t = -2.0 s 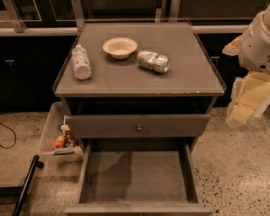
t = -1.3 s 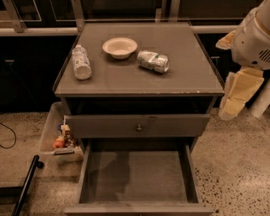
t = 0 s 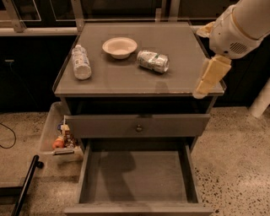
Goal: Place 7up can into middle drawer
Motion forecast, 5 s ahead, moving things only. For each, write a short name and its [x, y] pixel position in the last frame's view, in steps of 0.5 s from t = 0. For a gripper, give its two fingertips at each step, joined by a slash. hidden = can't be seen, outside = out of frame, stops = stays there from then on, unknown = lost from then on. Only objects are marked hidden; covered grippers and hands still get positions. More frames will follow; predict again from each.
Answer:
robot gripper: [198, 96]/[197, 33] [181, 86]/[183, 36] [173, 82]/[178, 37] [170, 80]/[177, 36] [166, 75]/[177, 35] [160, 73]/[173, 37] [155, 73]/[168, 40] [154, 70]/[164, 45] [152, 68]/[159, 49] [151, 66]/[156, 52] [151, 66]/[156, 52]

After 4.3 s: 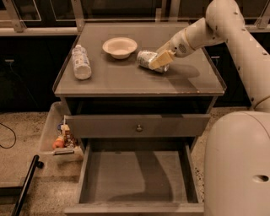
silver and green 7up can: [153, 62] [153, 61] [153, 61] [155, 60] [159, 58] [166, 64] [177, 84] [188, 104] [188, 117] [183, 127] [175, 143]
robot gripper: [151, 67]/[156, 52] [151, 66]/[156, 52] [151, 65]/[156, 52] [153, 64]/[158, 51] [159, 64]/[163, 48] [166, 71]/[170, 53] [177, 92]/[181, 73] [188, 114]/[191, 93] [187, 127]/[191, 106] [181, 137]/[186, 117] [173, 151]/[178, 134]

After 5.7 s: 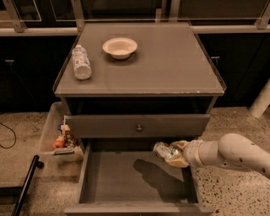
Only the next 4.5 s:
silver and green 7up can: [167, 152] [165, 153] [157, 155] [152, 159] [149, 163] [149, 166] [148, 167] stops
robot gripper: [166, 161]/[171, 144] [163, 162]/[168, 145] [156, 165]/[161, 148] [150, 167]/[156, 152] [148, 171]/[153, 156] [148, 174]/[152, 159] [148, 175]/[151, 160] [148, 181]/[154, 157] [148, 188]/[156, 154] [153, 189]/[160, 150]

